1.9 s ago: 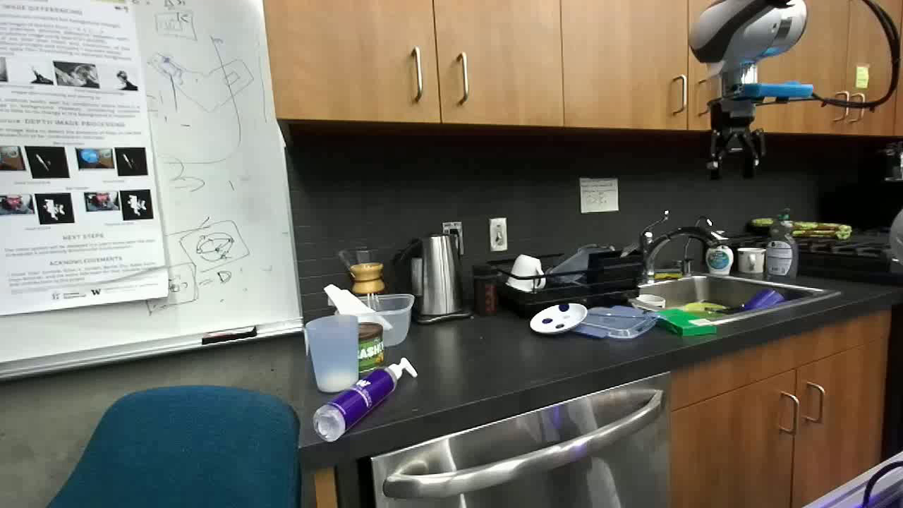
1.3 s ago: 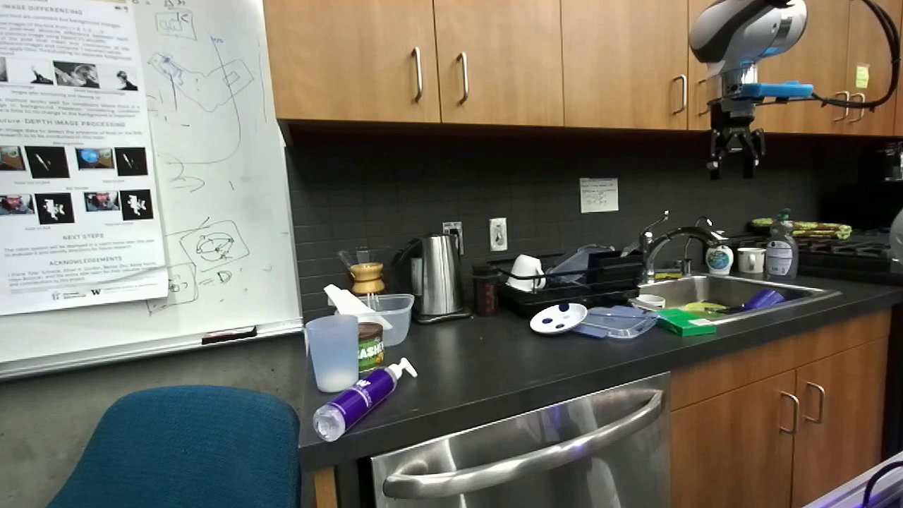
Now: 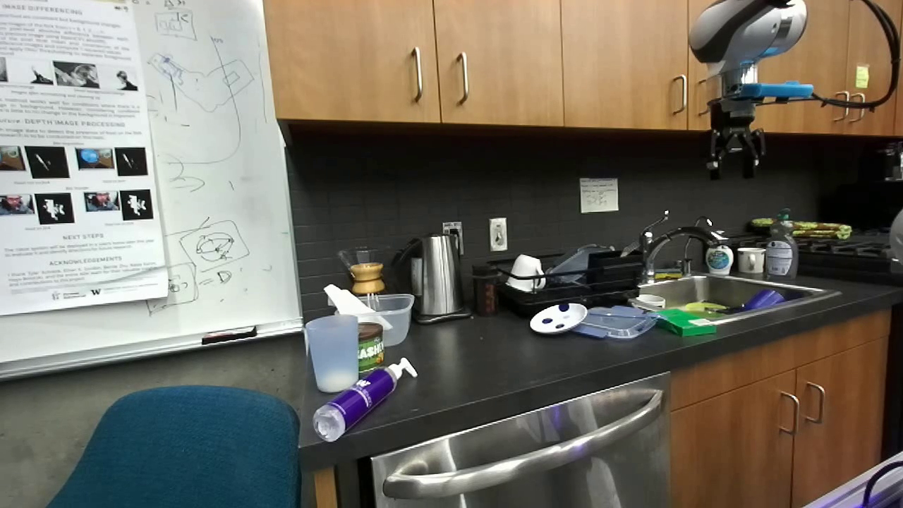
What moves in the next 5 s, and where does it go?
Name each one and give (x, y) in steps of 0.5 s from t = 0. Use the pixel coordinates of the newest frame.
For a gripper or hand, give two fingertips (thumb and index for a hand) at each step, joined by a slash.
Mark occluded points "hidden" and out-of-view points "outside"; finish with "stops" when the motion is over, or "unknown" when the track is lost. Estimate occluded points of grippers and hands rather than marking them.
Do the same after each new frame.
robot gripper: (714, 179)/(749, 178) (699, 181)/(731, 182) (674, 177)/(696, 175) (650, 159)/(664, 156) (641, 148)/(654, 144) (585, 129)/(603, 133) (534, 107)/(560, 113) (500, 92)/(530, 90) (486, 81)/(509, 73) (486, 72)/(496, 62) (481, 64)/(483, 52)

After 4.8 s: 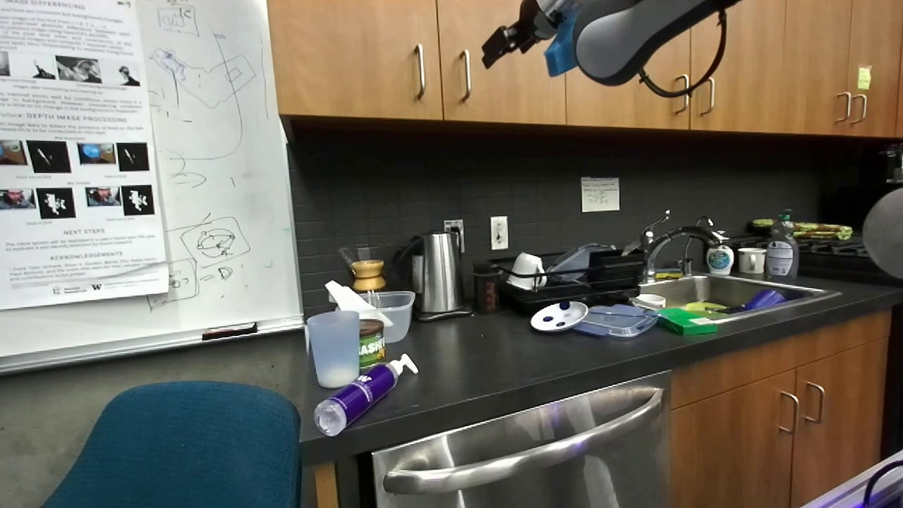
robot gripper: (485, 66)/(488, 55) (475, 62)/(475, 49) (464, 57)/(461, 42) (455, 63)/(451, 47) (457, 76)/(451, 55) (460, 78)/(453, 57) (460, 78)/(453, 57) (457, 74)/(449, 53) (466, 71)/(452, 47) (475, 65)/(462, 41) (483, 65)/(492, 58)

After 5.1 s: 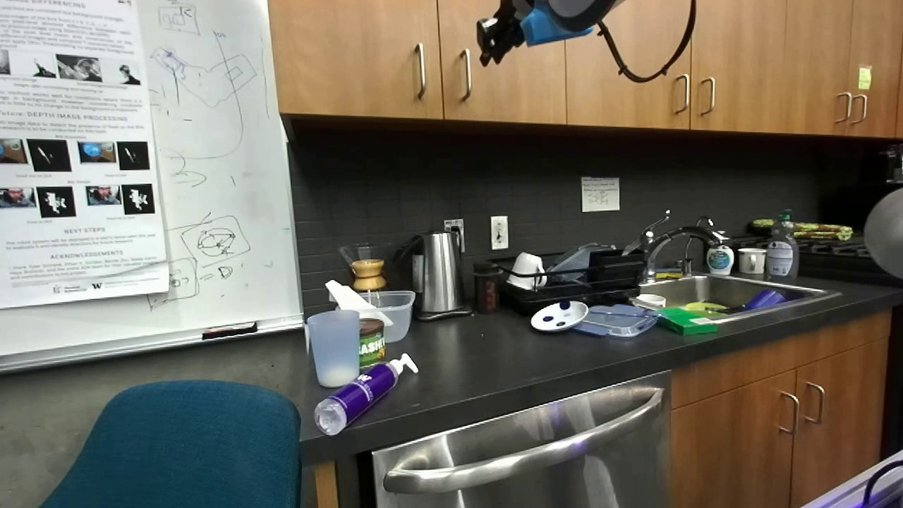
robot gripper: (484, 65)/(497, 61) (470, 55)/(496, 49) (457, 47)/(495, 40) (454, 47)/(492, 41) (454, 47)/(492, 41) (454, 47)/(492, 41) (453, 46)/(492, 41) (447, 40)/(487, 41) (440, 35)/(482, 41) (427, 33)/(469, 40) (429, 34)/(470, 40)

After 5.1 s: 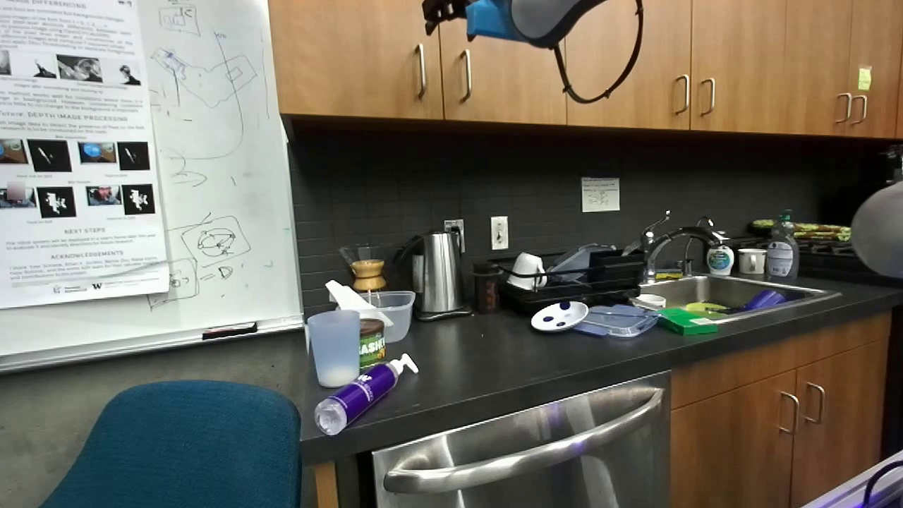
robot gripper: (429, 34)/(470, 40) (433, 58)/(469, 61) (439, 72)/(464, 73) (443, 67)/(460, 64) (439, 63)/(463, 62) (435, 60)/(467, 59) (445, 66)/(468, 65) (456, 73)/(468, 72) (462, 76)/(469, 75) (466, 75)/(472, 74) (473, 71)/(480, 69)

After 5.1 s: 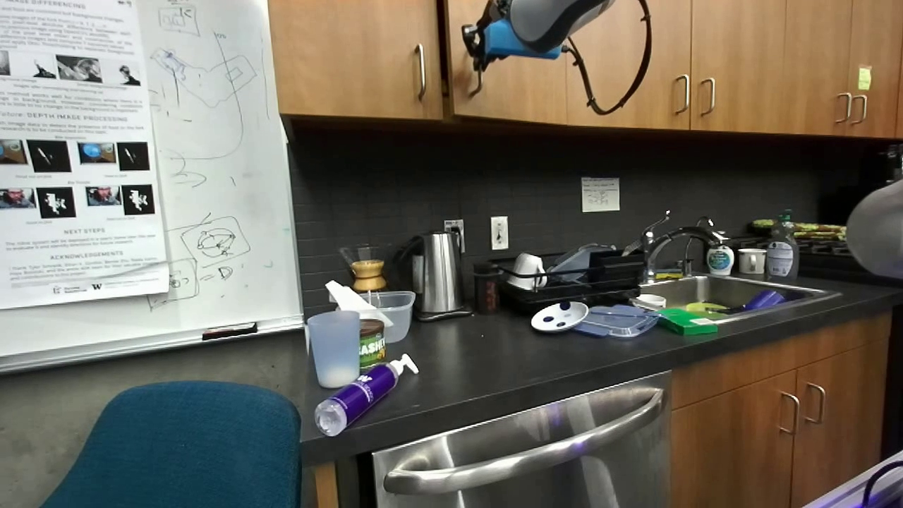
wooden cabinet door: (508, 59) (511, 59) (514, 58) (519, 58) (528, 56) (537, 54) (551, 53) (569, 52) (576, 51) stops
stainless steel kettle: (437, 275) (437, 275) (437, 275) (437, 275) (437, 275) (437, 275) (442, 274) (450, 267) (482, 239) (608, 189) (831, 168)
robot gripper: (476, 69)/(483, 68) (483, 66)/(490, 65) (490, 63)/(497, 62) (499, 58)/(506, 60) (512, 53)/(519, 55) (528, 48)/(536, 50) (553, 44)/(560, 47) (579, 42)/(586, 45) (589, 42)/(596, 44) (595, 42)/(602, 44) (596, 42)/(603, 44)
human hand: outside outside outside outside outside (502, 221)/(488, 234) (429, 249)/(428, 260) (442, 253)/(455, 260) (503, 223)/(500, 232) (646, 168)/(639, 178) (869, 135)/(865, 147)

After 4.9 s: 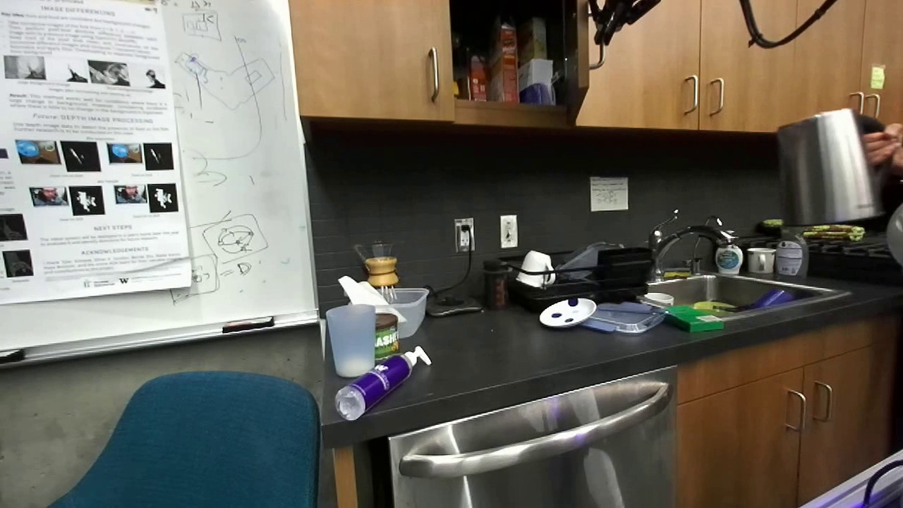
stainless steel kettle: (831, 168) hidden hidden (875, 226) (816, 251) (807, 249) (806, 241) (810, 231) (820, 221) (825, 219) (838, 216)
robot gripper: (595, 42)/(602, 44) (601, 41)/(608, 42) (612, 40)/(621, 42) (621, 36)/(628, 40) (621, 21)/(631, 33) (609, 20)/(632, 48) (614, 18)/(643, 25) (619, 17)/(650, 8) outside outside outside
human hand: (869, 135)/(865, 147) outside outside outside (812, 221)/(830, 230) (831, 225)/(837, 238) (830, 238)/(824, 254) (830, 245)/(816, 260) (836, 242)/(821, 253) (837, 241)/(823, 250) outside

